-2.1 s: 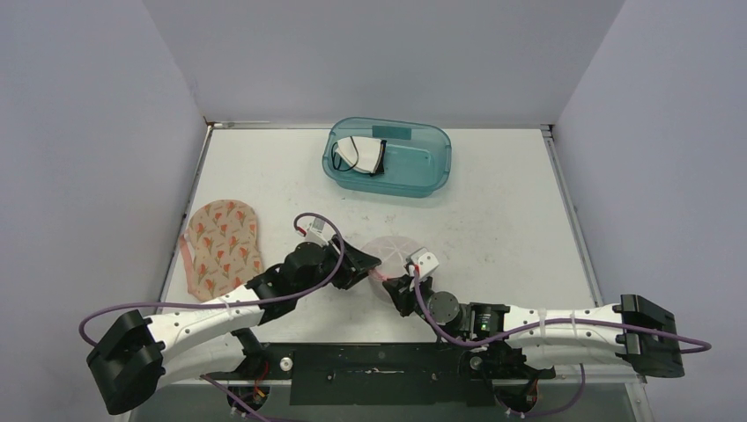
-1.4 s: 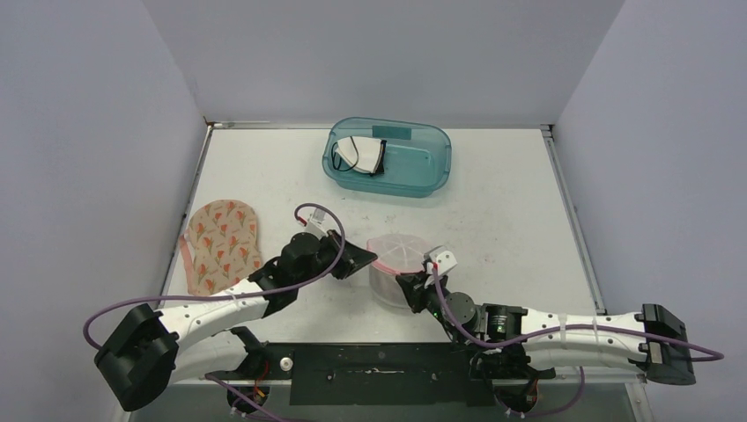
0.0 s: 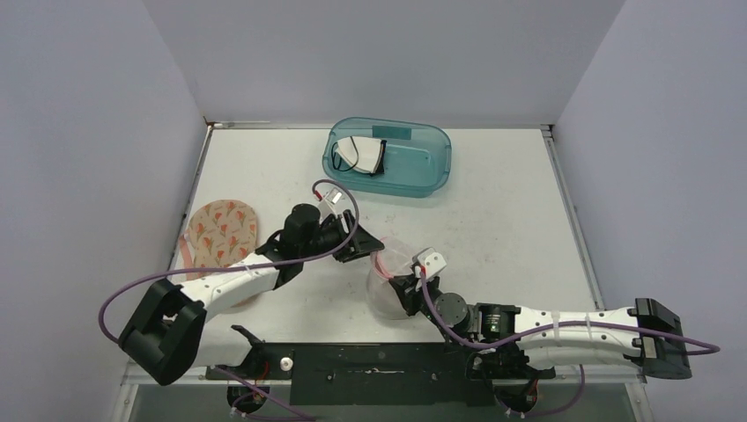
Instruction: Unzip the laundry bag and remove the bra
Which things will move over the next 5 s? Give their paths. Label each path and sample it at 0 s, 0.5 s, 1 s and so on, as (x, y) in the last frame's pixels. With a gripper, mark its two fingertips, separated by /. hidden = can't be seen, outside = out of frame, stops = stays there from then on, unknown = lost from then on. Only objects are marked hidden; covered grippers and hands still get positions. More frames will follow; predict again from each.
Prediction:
white mesh laundry bag with pink trim: (393, 279) (392, 277) (393, 276) (394, 277) (391, 274) (385, 263) (388, 257) (386, 270) stops
robot's left gripper: (374, 250)/(383, 245) (347, 271)/(365, 261) (367, 273)/(384, 260) (378, 263)/(381, 261) (371, 252)/(372, 252) (366, 241)/(367, 241) (375, 234)/(380, 231) (333, 255)/(357, 245) (360, 271)/(383, 258) (378, 259)/(385, 255) (376, 256)/(378, 255)
robot's right gripper: (391, 278)/(394, 276) (387, 280)/(390, 278) (387, 283)/(390, 281) (388, 286)/(390, 283) (398, 282)/(401, 280) (407, 276)/(410, 274) (396, 277)/(399, 274) (389, 280)/(392, 278) (384, 284)/(387, 282) (384, 283)/(387, 281) (391, 282)/(394, 280)

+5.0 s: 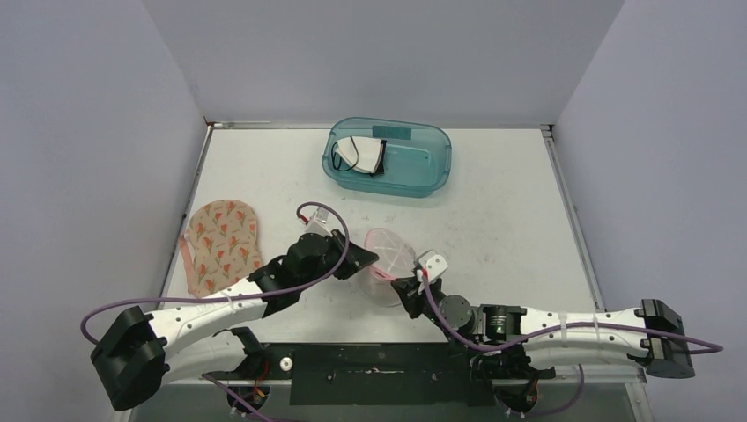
white mesh laundry bag with pink trim: (389, 268) (381, 263) (381, 264) (379, 272) (383, 268) (386, 266) (385, 267) (381, 266) (377, 265) (366, 259) (361, 255)
robot's left gripper: (375, 256)/(376, 255) (367, 247)/(368, 246) (360, 250)/(378, 239) (355, 279)/(377, 268) (374, 271)/(394, 258) (385, 259)/(386, 258) (377, 259)/(378, 258) (370, 257)/(371, 256) (365, 258)/(366, 257) (357, 262)/(358, 261) (358, 256)/(359, 255)
robot's right gripper: (392, 282)/(395, 280) (404, 279)/(407, 277) (401, 279)/(404, 277) (395, 282)/(398, 280) (394, 283)/(397, 281) (394, 283)/(397, 280) (396, 283)/(398, 280) (399, 283)/(402, 281) (391, 285)/(420, 273) (388, 269)/(407, 275) (377, 265)/(390, 278)

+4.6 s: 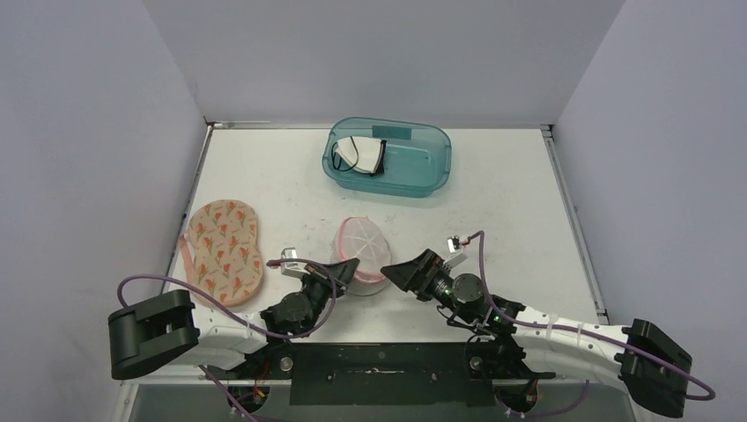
white mesh laundry bag with pink trim: (362, 256) (361, 254) (363, 256) (365, 259) (368, 262) (371, 264) (374, 265) (377, 267) (379, 271) (379, 273) (362, 257)
robot's left gripper: (356, 258)/(357, 258) (360, 257)/(361, 257) (361, 261)/(362, 260) (347, 262)/(364, 257) (314, 251)/(339, 245) (295, 248)/(325, 244) (302, 272)/(333, 270) (326, 258)/(357, 258) (333, 249)/(357, 249) (351, 245)/(358, 246) (340, 237)/(342, 237)
robot's right gripper: (382, 268)/(398, 276) (376, 264)/(389, 278) (375, 264)/(382, 276) (382, 255)/(383, 257) (388, 235)/(392, 233) (351, 248)/(354, 244) (390, 280)/(393, 276) (388, 283)/(391, 279) (389, 287)/(392, 283) (390, 288)/(393, 284) (381, 270)/(384, 267)

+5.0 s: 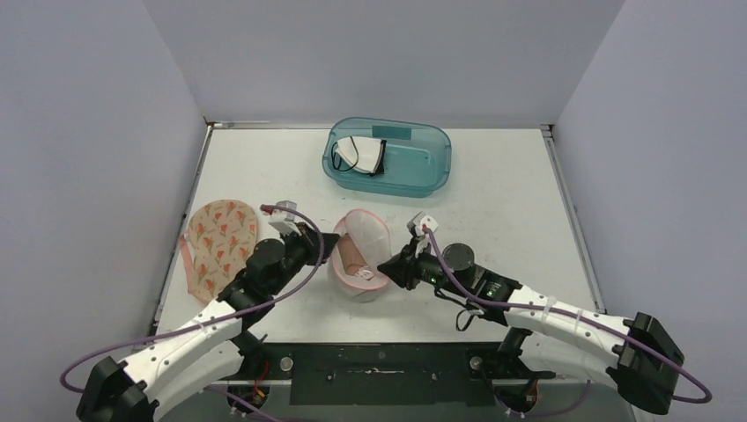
white mesh laundry bag with pink trim: (361, 255) (361, 257) (361, 253) (351, 247) (360, 239) (362, 252) (353, 259) (357, 266) (367, 271) (377, 270) (377, 271)
robot's left gripper: (337, 234)/(338, 234) (314, 248)/(315, 247) (323, 255)/(324, 255) (326, 227)/(328, 227) (344, 215)/(346, 215) (352, 233)/(354, 234) (351, 242)/(353, 242) (348, 243)/(350, 244) (347, 244)/(348, 245) (344, 244)/(346, 244) (341, 248)/(342, 248)
robot's right gripper: (379, 265)/(382, 262) (387, 245)/(389, 243) (391, 250)/(412, 239) (384, 243)/(410, 231) (401, 243)/(430, 237) (388, 240)/(413, 240) (368, 244)/(394, 245) (351, 233)/(377, 235) (370, 240)/(380, 240) (407, 234)/(411, 234) (405, 245)/(434, 240)

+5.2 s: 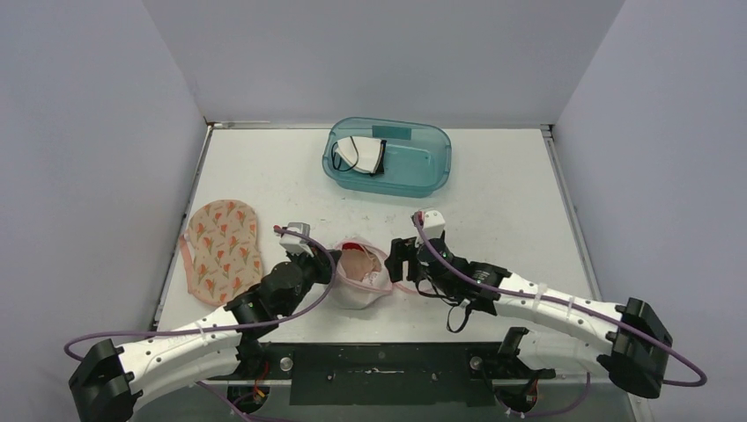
white mesh laundry bag with pink trim: (372, 273) (373, 274) (374, 270) (377, 259) (379, 249) (391, 260) (395, 263) (397, 262) (398, 264) (395, 258) (394, 258)
beige bra: (361, 268) (360, 268) (361, 264) (366, 254) (371, 244) (376, 262) (376, 263) (373, 266) (372, 270) (376, 265) (378, 262)
robot's left gripper: (338, 250)/(340, 250) (336, 254)/(337, 255) (335, 255)/(336, 255) (344, 233)/(346, 233) (337, 225)/(339, 225) (338, 258)/(340, 258) (344, 258)/(346, 258) (345, 259)/(346, 259) (344, 262)/(346, 262) (342, 268)/(343, 268) (343, 268)/(344, 268)
robot's right gripper: (387, 261)/(414, 254) (378, 262)/(391, 259) (390, 261)/(393, 260) (397, 230)/(400, 229) (408, 236)/(412, 235) (413, 260)/(416, 259) (391, 258)/(406, 251) (371, 277)/(380, 269) (367, 293)/(384, 275) (352, 269)/(374, 253) (352, 272)/(370, 258)

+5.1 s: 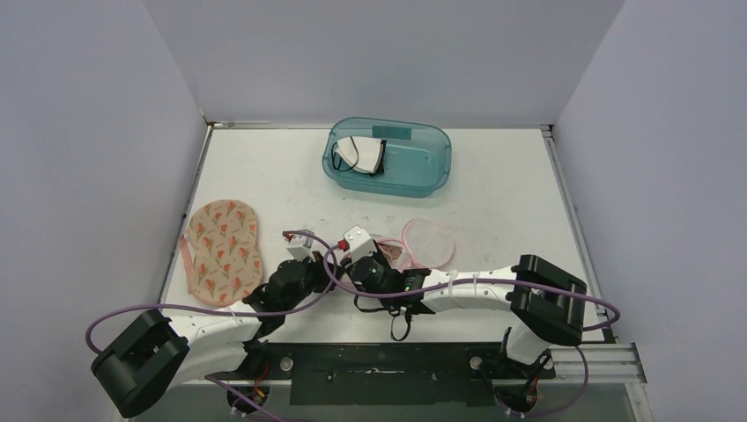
white mesh laundry bag with pink trim: (394, 258) (396, 258) (398, 259) (399, 259) (399, 259) (399, 259) (399, 261) (391, 279) stops
robot's left gripper: (343, 268)/(344, 268) (343, 268)/(344, 268) (344, 268)/(346, 268) (348, 268)/(349, 268) (350, 270)/(351, 270) (350, 269)/(352, 269) (351, 269)/(352, 269) (350, 268)/(351, 268) (356, 257)/(357, 257) (373, 251)/(374, 251) (372, 254)/(373, 255)
robot's right gripper: (356, 268)/(369, 259) (368, 260)/(371, 258) (382, 258)/(385, 256) (358, 271)/(383, 255) (357, 277)/(381, 261) (367, 270)/(375, 264) (375, 264)/(378, 261) (380, 263)/(383, 261) (377, 251)/(380, 250) (375, 251)/(378, 250) (390, 238)/(392, 236)

